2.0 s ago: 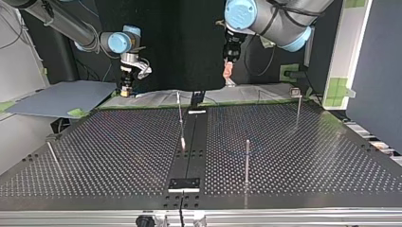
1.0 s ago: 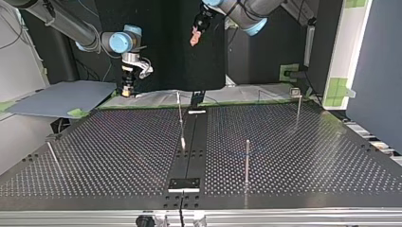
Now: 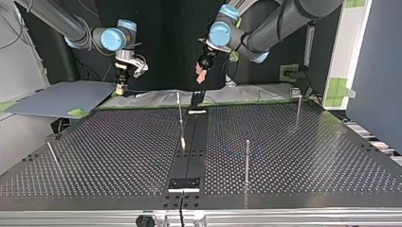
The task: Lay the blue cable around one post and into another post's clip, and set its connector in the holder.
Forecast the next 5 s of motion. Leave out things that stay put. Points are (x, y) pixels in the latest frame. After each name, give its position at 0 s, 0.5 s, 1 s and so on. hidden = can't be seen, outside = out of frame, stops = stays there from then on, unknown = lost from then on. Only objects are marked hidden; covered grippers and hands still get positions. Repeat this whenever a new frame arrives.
blue cable with connector: (217, 112) (218, 112) (222, 110) (226, 110) (227, 110) (231, 110) (234, 108) (237, 108) (240, 107) (241, 105) (236, 105)
robot's left gripper: (201, 72) (192, 72) (191, 78) (197, 80) (196, 80) (194, 79) (201, 82) (205, 83) (206, 84) (204, 80) (199, 83)
robot's right gripper: (121, 89) (122, 90) (132, 84) (135, 90) (143, 89) (151, 87) (162, 83) (165, 83) (158, 85) (140, 89) (133, 87)

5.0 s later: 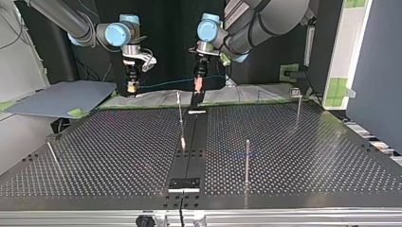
blue cable with connector: (236, 105) (236, 106) (232, 106) (232, 107) (232, 108) (231, 111) (229, 112) (228, 113) (227, 114) stops
robot's left gripper: (199, 83) (197, 85) (196, 82) (196, 85) (200, 88) (199, 93) (202, 94) (205, 97) (209, 99) (210, 104) (212, 107)
robot's right gripper: (133, 87) (135, 90) (131, 93) (133, 91) (130, 91) (127, 92) (123, 92) (122, 92) (117, 91) (116, 91) (113, 97)

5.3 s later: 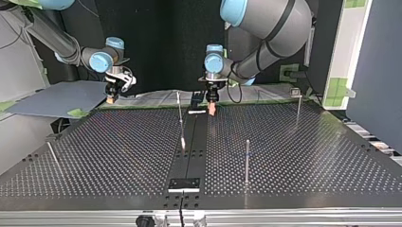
robot's left gripper: (212, 108) (204, 101) (196, 92) (190, 88) (189, 89) (190, 90) (190, 90) (190, 91) (196, 87) (207, 82) (223, 85)

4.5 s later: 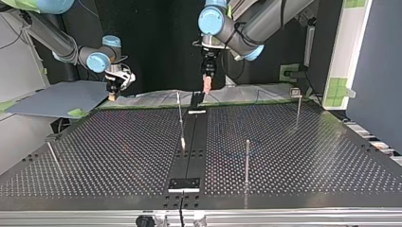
blue cable with connector: (220, 112) (220, 112) (220, 112) (220, 112) (220, 112) (220, 112) (220, 112) (220, 112) (219, 112) (215, 112) (209, 113)
robot's left gripper: (207, 82) (223, 85) (235, 105) (250, 119) (249, 121) (259, 134) (263, 144) (268, 151) stops
robot's right gripper: (114, 95) (115, 96) (116, 96) (117, 96) (117, 96) (117, 96) (116, 96) (117, 96) (111, 99) (104, 101) (94, 107)

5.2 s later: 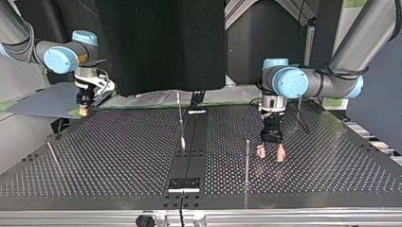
blue cable with connector: (207, 113) (199, 114) (198, 115) stops
robot's right gripper: (87, 109) (60, 114) (51, 119) (50, 124) (47, 126) (56, 128) (58, 132) (57, 128) (47, 132) (48, 132) (50, 132)

